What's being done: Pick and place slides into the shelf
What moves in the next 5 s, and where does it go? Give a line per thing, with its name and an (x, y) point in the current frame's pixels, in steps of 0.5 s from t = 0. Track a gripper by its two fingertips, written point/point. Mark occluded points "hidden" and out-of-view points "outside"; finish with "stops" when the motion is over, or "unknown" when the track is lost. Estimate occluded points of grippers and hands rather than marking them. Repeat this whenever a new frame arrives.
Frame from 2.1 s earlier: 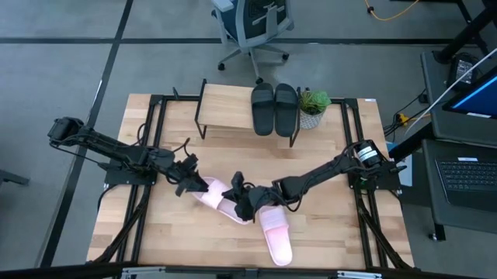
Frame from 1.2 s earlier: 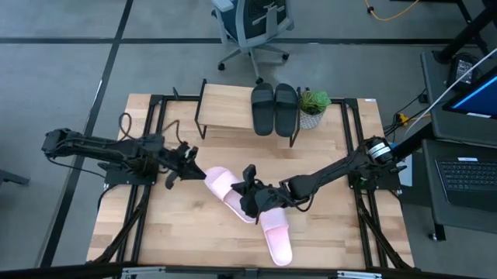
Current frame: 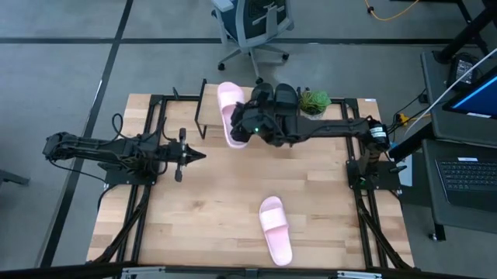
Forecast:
pink slide sandal: (233, 114) (235, 108) (238, 100) (239, 96) (239, 99) stops
robot's right gripper: (237, 104)/(237, 104) (239, 98)/(239, 97) (241, 90)/(241, 89) (243, 85)/(243, 85) (244, 89)/(244, 89) stops

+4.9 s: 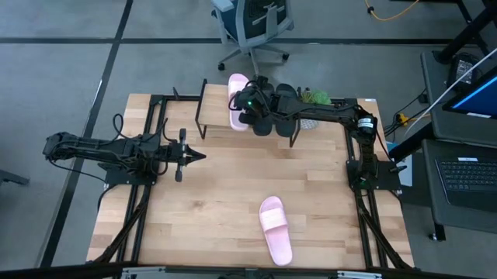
robot's right gripper: (245, 92)/(245, 91) (244, 92)/(244, 91) (244, 91)/(244, 90) (245, 91)/(245, 91) (244, 93)/(245, 92) (245, 94)/(246, 92) (245, 96)/(247, 91) (244, 95)/(246, 90) (241, 94)/(243, 89) (250, 118)/(250, 118) (265, 144)/(265, 143)

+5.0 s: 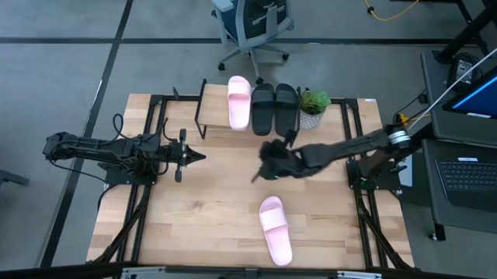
robot's right gripper: (265, 144)/(265, 143) (279, 184)/(279, 184) (280, 215)/(280, 215) (280, 233)/(280, 233) (283, 235)/(283, 234) (281, 232)/(281, 231) (281, 232)/(281, 230) (281, 232)/(281, 230) (280, 234)/(280, 228) (281, 230)/(281, 224) (280, 228)/(280, 222)

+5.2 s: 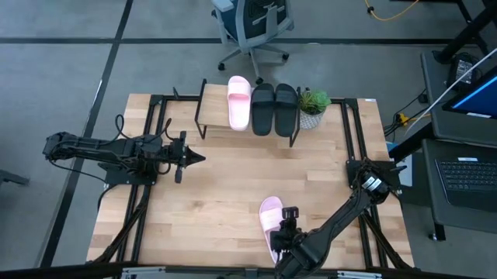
pink slide sandal: (276, 230) (276, 230) (276, 230) (275, 230) (273, 227) (268, 220) (262, 210) (256, 199) (250, 187) (240, 177) (232, 172)
robot's left gripper: (206, 159)/(206, 159) (206, 159)/(206, 159) (206, 159)/(206, 159) (206, 159)/(206, 159) (206, 159)/(206, 159) (206, 159)/(206, 159) (206, 159)/(206, 159) (206, 157)/(206, 161) (206, 151)/(205, 158) (209, 153)/(209, 159) (219, 156)/(219, 163)
robot's right gripper: (281, 230)/(281, 224) (282, 227)/(282, 222) (280, 224)/(281, 219) (279, 222)/(280, 221) (278, 220)/(278, 219) (272, 210)/(272, 210) (264, 205)/(264, 205) (260, 198)/(260, 198) (254, 179)/(255, 178) (245, 166)/(245, 165) (236, 161)/(236, 161)

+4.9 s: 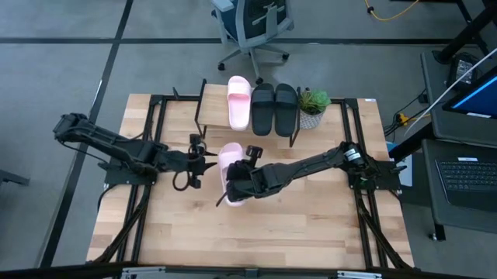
pink slide sandal: (232, 174) (230, 167) (228, 164) (226, 164) (225, 164) (224, 162) (224, 162) (223, 160) (221, 158) (219, 154) (213, 146)
robot's left gripper: (217, 155)/(217, 162) (220, 158)/(219, 165) (223, 158)/(222, 164) (223, 152)/(223, 158) (223, 151)/(223, 157) (223, 149)/(223, 155) (223, 149)/(223, 154) (223, 152)/(223, 153) (223, 152)/(223, 152) (219, 144)/(219, 144) (209, 135)/(209, 135)
robot's right gripper: (238, 163)/(238, 162) (236, 154)/(236, 154) (232, 154)/(232, 153) (232, 154)/(232, 154) (232, 154)/(232, 153) (230, 156)/(231, 155) (231, 156)/(231, 155) (231, 156)/(231, 156) (228, 163)/(231, 154) (235, 159)/(236, 156) (245, 158)/(245, 158)

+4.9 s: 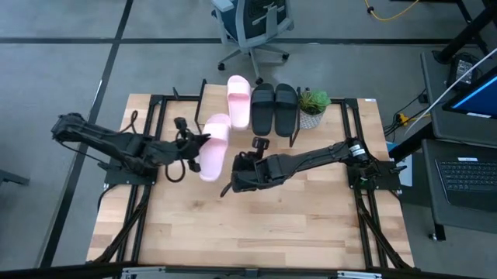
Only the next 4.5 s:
pink slide sandal: (214, 147) (210, 143) (209, 139) (212, 138) (216, 127) (216, 111) (216, 98) (214, 100) (214, 103) (217, 103)
robot's left gripper: (211, 135)/(211, 135) (207, 131)/(207, 131) (203, 128)/(203, 128) (205, 127)/(205, 127) (210, 116)/(210, 116) (216, 97)/(216, 97) (213, 87)/(213, 87) (209, 87)/(209, 87) (209, 91)/(209, 91) (213, 93)/(213, 93)
robot's right gripper: (246, 156)/(246, 156) (246, 167)/(246, 167) (242, 180)/(242, 180) (238, 189)/(238, 189) (266, 172)/(266, 172) (271, 170)/(271, 169) stops

